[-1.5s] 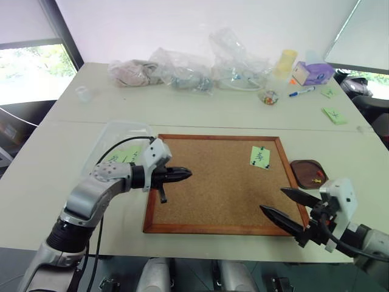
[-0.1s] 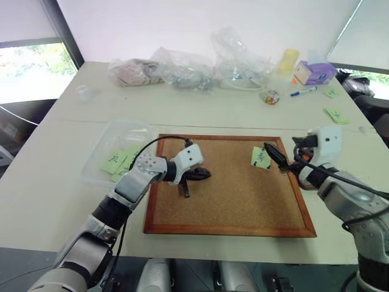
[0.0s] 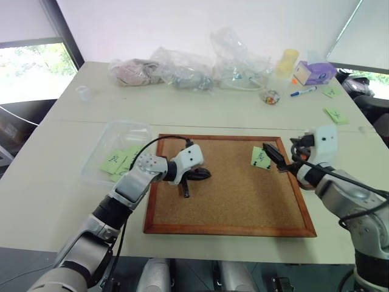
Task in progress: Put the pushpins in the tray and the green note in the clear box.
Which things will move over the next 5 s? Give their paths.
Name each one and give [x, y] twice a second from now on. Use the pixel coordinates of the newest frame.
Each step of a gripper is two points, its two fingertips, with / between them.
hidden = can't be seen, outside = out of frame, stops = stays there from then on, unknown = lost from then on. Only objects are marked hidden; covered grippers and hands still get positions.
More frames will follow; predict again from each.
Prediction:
right gripper: [263, 144]/[291, 139] [260, 146]/[280, 142] [256, 148]/[270, 145] [259, 147]/[265, 146] [268, 134]/[272, 133] [303, 146]/[306, 146] [314, 169]/[318, 167] [308, 172]/[318, 169] [304, 167]/[324, 164] [288, 167]/[300, 165] [272, 167]/[277, 166]

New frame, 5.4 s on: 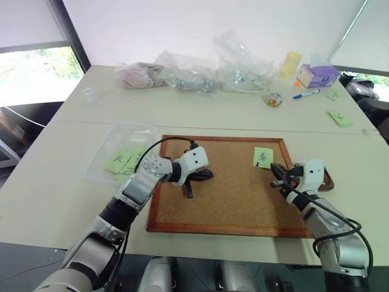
black pushpin: [272, 165] hidden hidden hidden hidden [310, 176] [310, 176] [310, 176] hidden hidden hidden
black pushpin: [257, 164] [257, 164] [257, 164] [257, 164] [255, 164] [255, 164] [255, 164] [258, 161] [267, 148] [264, 145] [261, 146]
green paper note: [263, 158] [263, 158] [262, 158] [262, 158] [261, 158] [261, 158] [261, 158] [263, 155] [273, 141] [270, 135] [267, 138]
left gripper: [214, 176]/[213, 174] [213, 176]/[212, 174] [213, 176]/[212, 174] [213, 176]/[212, 174] [212, 176]/[211, 174] [212, 176]/[211, 174] [212, 176]/[210, 174] [212, 176]/[211, 174] [221, 168]/[219, 167] [254, 137]/[251, 139] [261, 134]/[257, 137]
right gripper: [270, 164]/[274, 164] [306, 156]/[308, 155] [316, 172]/[319, 170] [301, 167]/[326, 166] [286, 152]/[315, 152] [245, 162]/[266, 159] [252, 163]/[258, 161] [256, 159]/[259, 159] [265, 146]/[268, 146] [262, 143]/[265, 142] [259, 146]/[262, 144]

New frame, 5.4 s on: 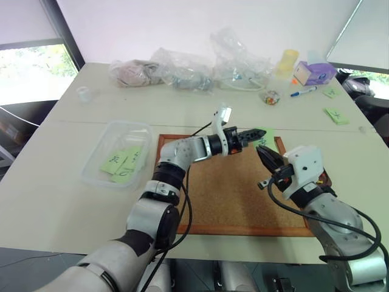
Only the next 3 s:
green paper note: [265, 139] [258, 152] [251, 162] [252, 166] [241, 172] [179, 171] [121, 131]
left gripper: [266, 132]/[263, 136] [262, 145]/[260, 146] [258, 153]/[257, 154] [260, 157]/[258, 157] [249, 164]/[247, 164] [188, 165]/[187, 165] [130, 127]/[129, 125]
right gripper: [257, 147]/[260, 145] [283, 156]/[286, 155] [314, 169]/[317, 168] [302, 167]/[317, 167] [294, 161]/[320, 160] [269, 155]/[297, 146] [233, 174]/[253, 156]

